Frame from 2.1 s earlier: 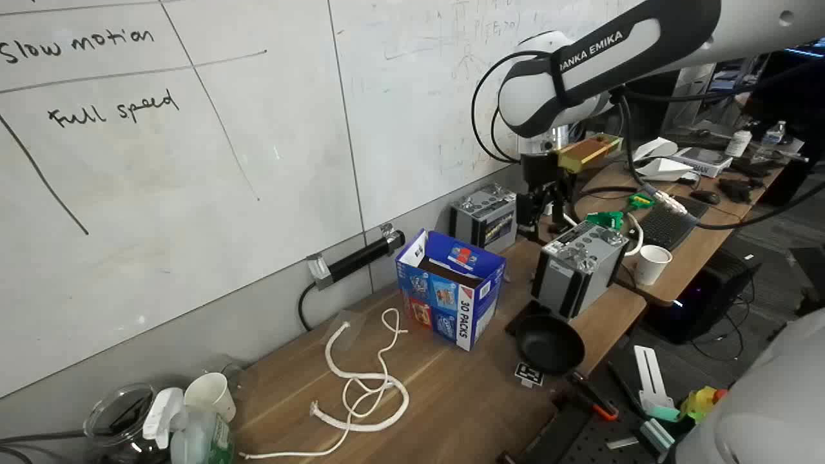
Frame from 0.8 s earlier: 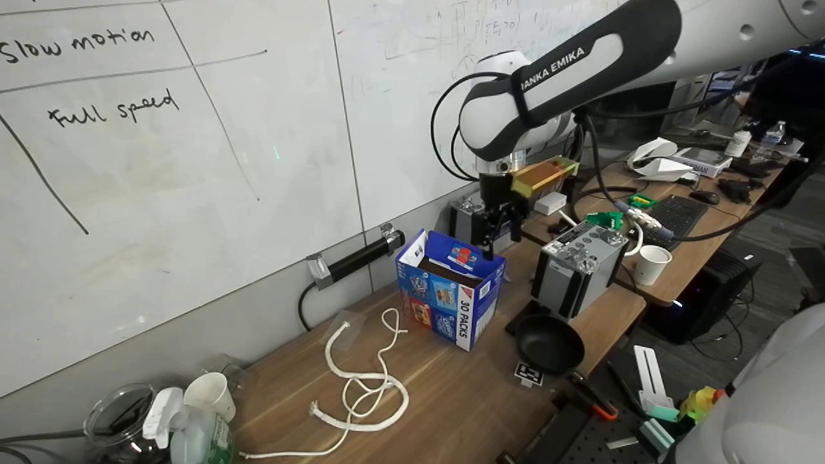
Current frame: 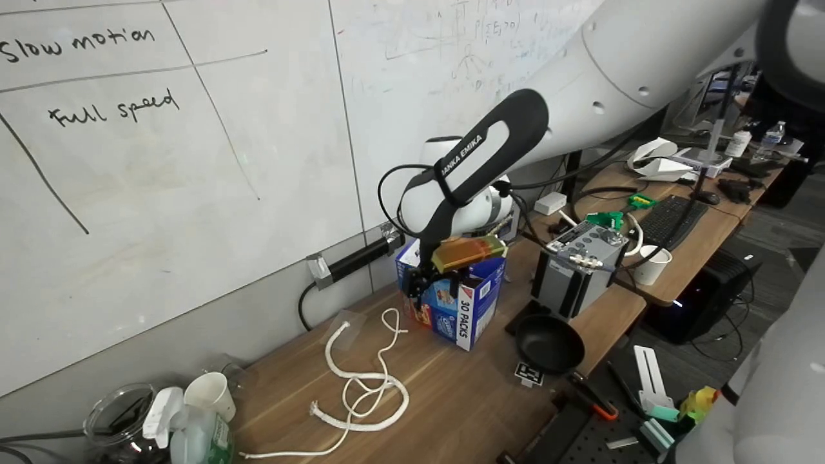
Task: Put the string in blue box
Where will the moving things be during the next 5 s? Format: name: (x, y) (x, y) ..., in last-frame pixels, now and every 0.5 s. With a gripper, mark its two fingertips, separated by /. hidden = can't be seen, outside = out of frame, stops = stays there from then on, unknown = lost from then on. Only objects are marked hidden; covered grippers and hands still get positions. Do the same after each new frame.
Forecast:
gripper: (453, 295)/(420, 308) (427, 327)/(390, 332) (403, 349)/(367, 344) (395, 366)/(361, 357) (394, 387)/(361, 378) (397, 393)/(365, 384) (398, 390)/(368, 380) (399, 392)/(369, 381) stops

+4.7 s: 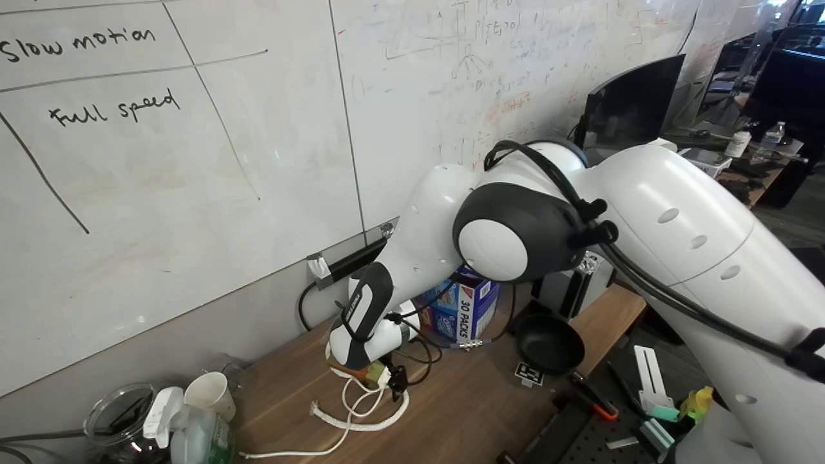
thin white string: (351, 392) (351, 392) (349, 393) (349, 392) (351, 376) (366, 335) (406, 289) (427, 259) (441, 245) (443, 262) (443, 267)
thick white rope: (362, 384) (362, 384) (362, 384) (362, 384) (362, 384) (362, 384) (362, 384) (386, 366) (406, 351) stops
gripper: (397, 397)/(368, 386) (393, 396)/(369, 387) (384, 393)/(376, 390) (382, 391)/(380, 390) (381, 356)/(379, 355) (384, 299)/(382, 298) (423, 246)/(420, 246) (451, 201)/(449, 201) (459, 195)/(456, 195) (464, 223)/(462, 223) (463, 233)/(461, 234)

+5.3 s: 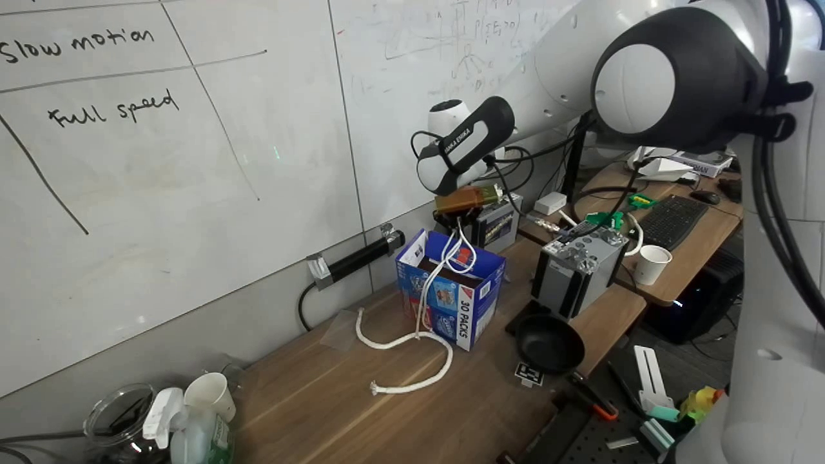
thin white string: (442, 269) (441, 274) (436, 296) stops
gripper: (463, 235)/(461, 236) (463, 236)/(458, 238) (467, 233)/(445, 240) (444, 230)/(415, 242) (411, 270)/(380, 283) (410, 319)/(379, 333) (422, 342)/(394, 360) (435, 344)/(410, 364) (443, 350)/(414, 365) (442, 363)/(409, 370) (453, 368)/(420, 368)

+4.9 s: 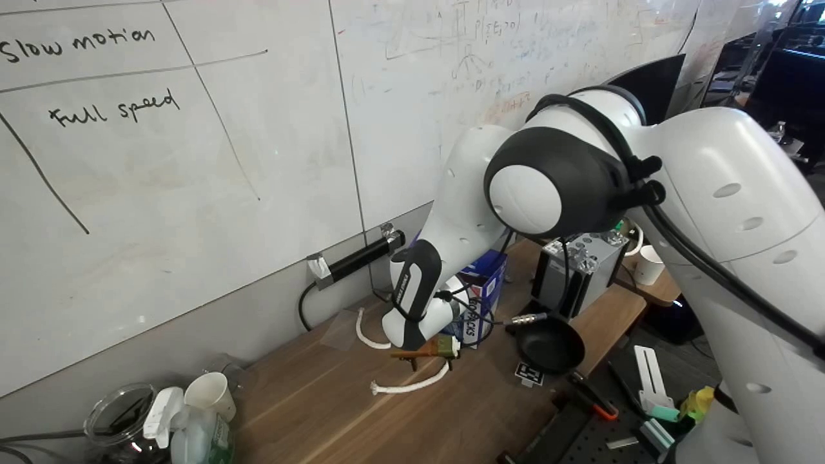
thick white rope: (407, 353) (407, 353) (407, 353) (407, 353) (407, 354) (403, 357) (395, 353) (386, 324) (411, 277) (430, 250) (441, 247)
gripper: (450, 367)/(417, 368) (456, 374)/(424, 371) (456, 375)/(425, 369) (455, 375)/(424, 368) (448, 375)/(428, 370) (443, 374)/(438, 373) (435, 360)/(431, 359) (414, 311)/(409, 310) (440, 241)/(435, 241) (468, 207)/(462, 207) (485, 208)/(479, 207)

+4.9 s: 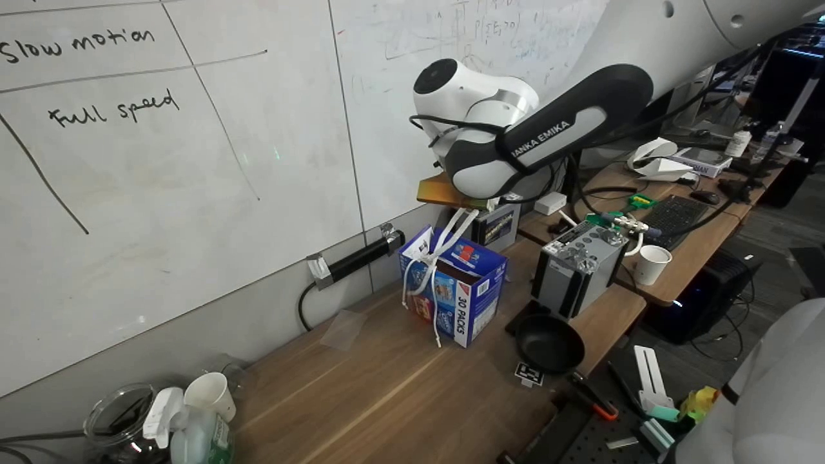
thick white rope: (440, 244) (447, 256) (445, 264) (439, 266) stops
gripper: (481, 206)/(475, 205) (491, 224)/(486, 224) (483, 247)/(478, 246) (477, 257)/(472, 256) (467, 265)/(462, 265) (464, 271)/(459, 271) (475, 269)/(456, 268) (472, 250)/(439, 249) (436, 258)/(400, 259) (423, 283)/(384, 282) (441, 280)/(407, 274)

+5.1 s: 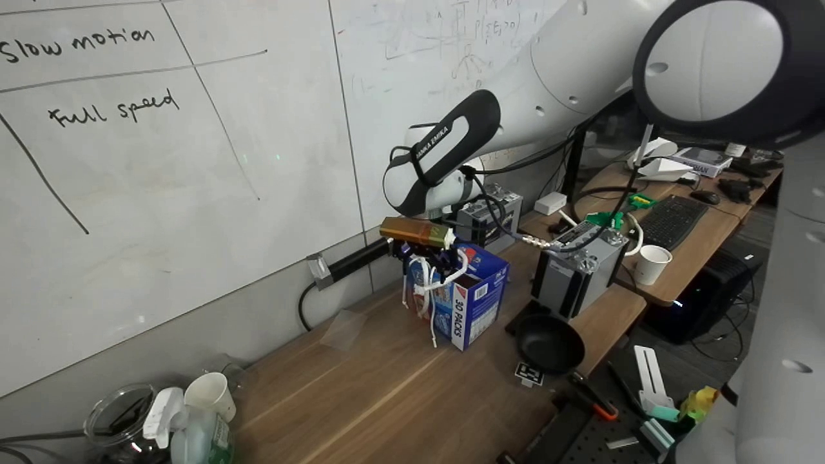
thin white string: (431, 293) (431, 293) (431, 293) (431, 293) (432, 292) (433, 292) (434, 291) (434, 285) (434, 280) (435, 275) (436, 269)
thick white rope: (437, 269) (437, 269) (437, 269) (437, 269) (436, 269) (434, 269) (433, 268) (432, 265) (431, 262) (432, 253) (433, 245)
gripper: (443, 280)/(409, 273) (447, 284)/(416, 275) (447, 289)/(415, 280) (447, 290)/(416, 282) (451, 288)/(420, 281) (455, 285)/(425, 280) (448, 284)/(433, 282) (443, 278)/(437, 277) (442, 263)/(437, 262) (443, 249)/(438, 248) (452, 226)/(446, 225)

